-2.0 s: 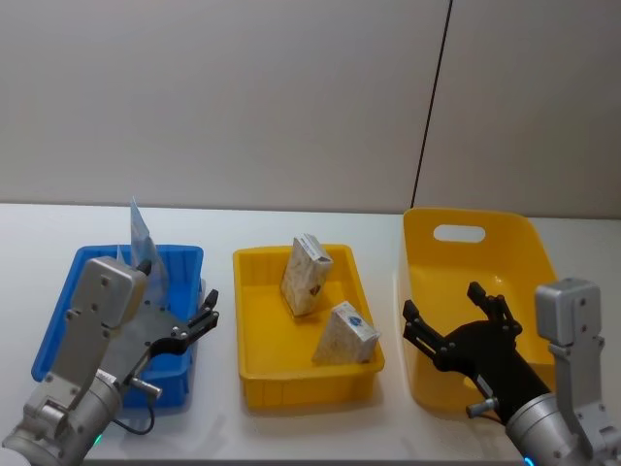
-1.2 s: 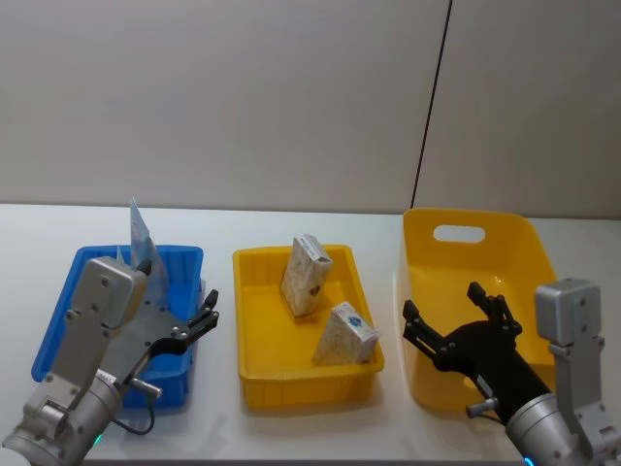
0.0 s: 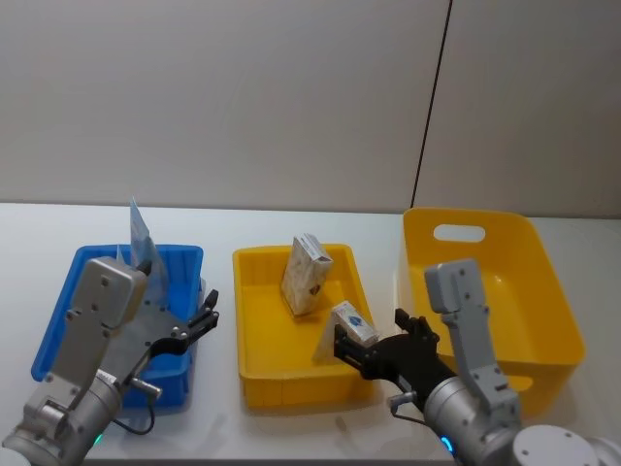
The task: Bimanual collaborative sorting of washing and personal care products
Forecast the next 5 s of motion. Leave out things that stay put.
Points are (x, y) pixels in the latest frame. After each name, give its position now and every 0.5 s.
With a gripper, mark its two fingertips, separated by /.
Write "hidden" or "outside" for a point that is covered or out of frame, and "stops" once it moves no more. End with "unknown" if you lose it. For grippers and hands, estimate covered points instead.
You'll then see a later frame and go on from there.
white tissue pack with blue logo: (345, 336) (345, 336) (345, 336) (345, 336) (344, 336) (340, 336) (339, 330) (337, 306) (343, 270) (393, 241) (462, 247)
robot's right gripper: (338, 328)/(396, 311) (336, 341)/(393, 327) (339, 338)/(396, 325) (326, 338)/(381, 325) (322, 338)/(372, 327) (332, 337)/(357, 332) (335, 333)/(354, 328) (330, 305)/(350, 300) (335, 261)/(356, 256) (391, 230)/(414, 226) (460, 244)/(484, 242)

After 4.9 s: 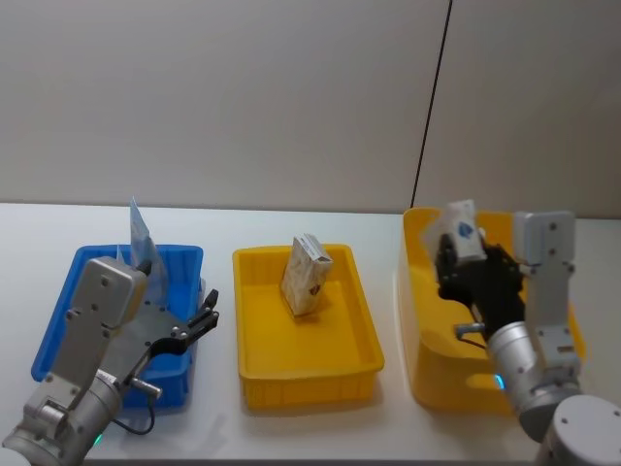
white tissue pack with blue logo: (453, 240) (496, 276) (498, 306) (463, 363) stops
robot's left gripper: (148, 263)/(211, 294) (148, 263)/(211, 294) (148, 263)/(211, 294) (148, 263)/(211, 294) (148, 263)/(211, 294) (148, 263)/(211, 294) (133, 266)/(197, 295) (109, 275)/(174, 299) (83, 269)/(150, 289) (84, 276)/(149, 292) (92, 284)/(155, 296)
robot's right gripper: (448, 238)/(472, 235) (489, 274)/(513, 272) (497, 291)/(528, 290) (481, 293)/(543, 290) (451, 277)/(515, 269) (404, 266)/(467, 249) (386, 263)/(448, 243) (380, 262)/(442, 241) stops

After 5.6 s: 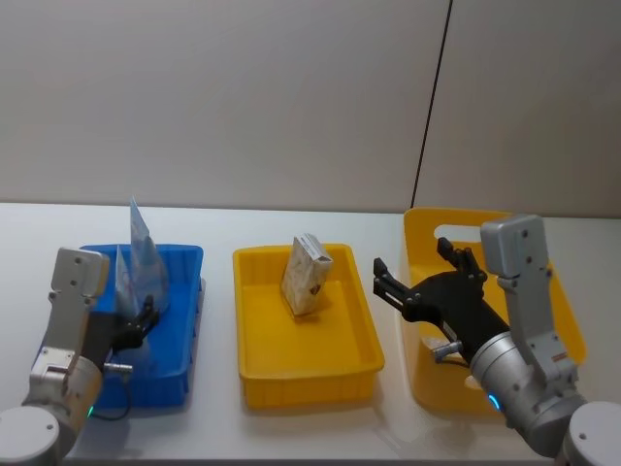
light blue tube with red logo: (130, 313) (122, 313) (121, 311) (130, 279) (138, 248) (176, 233) (232, 225) (255, 222) (268, 220) stops
robot's left gripper: (90, 291)/(146, 301) (103, 302)/(131, 307) (111, 300)/(129, 304) (114, 260)/(131, 265) (130, 231)/(147, 239) (171, 218)/(187, 228) (228, 210)/(242, 221) (258, 206)/(273, 218) (267, 205)/(281, 217) stops
robot's right gripper: (378, 262)/(440, 241) (378, 262)/(440, 241) (378, 262)/(440, 241) (378, 262)/(440, 241) (378, 262)/(440, 241) (378, 262)/(440, 241) (378, 262)/(440, 241) (375, 263)/(437, 241) (346, 274)/(403, 243) (304, 289)/(353, 248) (277, 292)/(320, 246)

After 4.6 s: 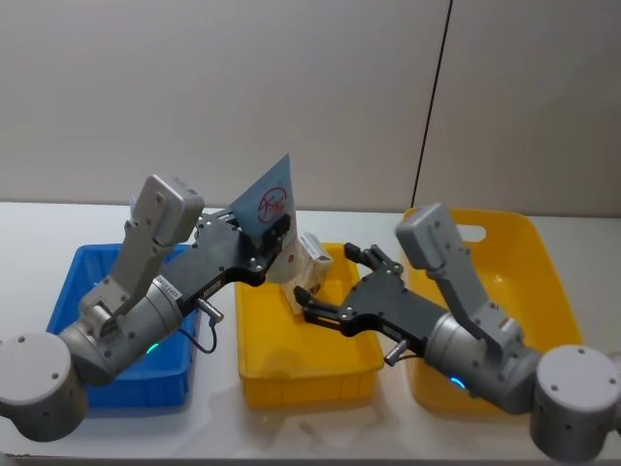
light blue tube with red logo: (271, 219) (272, 219) (273, 219) (273, 219) (269, 218) (265, 217) (267, 217) (282, 217) (316, 206) (370, 197) (446, 205)
robot's left gripper: (270, 205)/(284, 216) (270, 205)/(285, 216) (270, 205)/(284, 216) (270, 205)/(284, 216) (268, 202)/(288, 218) (257, 192)/(301, 227) (252, 189)/(305, 231) stops
robot's right gripper: (297, 290)/(345, 248) (272, 292)/(314, 245) (255, 286)/(294, 237) (247, 274)/(287, 226) (246, 260)/(272, 229) (251, 250)/(266, 231) (260, 245)/(269, 234) (277, 244)/(285, 235) (310, 231)/(319, 223) (364, 218)/(374, 212) (433, 222)/(444, 219)

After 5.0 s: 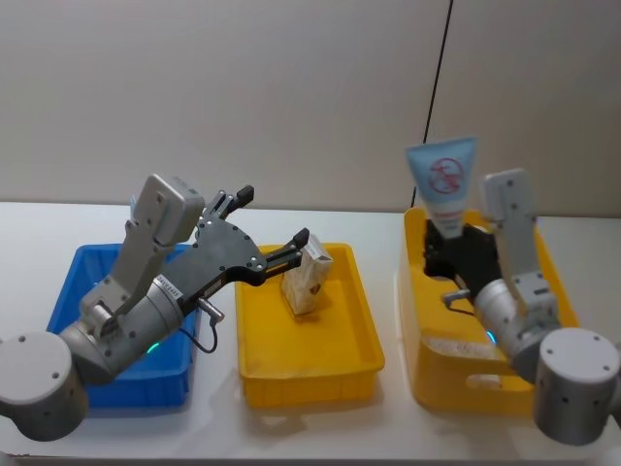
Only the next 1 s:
light blue tube with red logo: (446, 205) (501, 239) (508, 280)
robot's right gripper: (433, 222)/(444, 219) (493, 254)/(509, 252) (493, 266)/(539, 262)

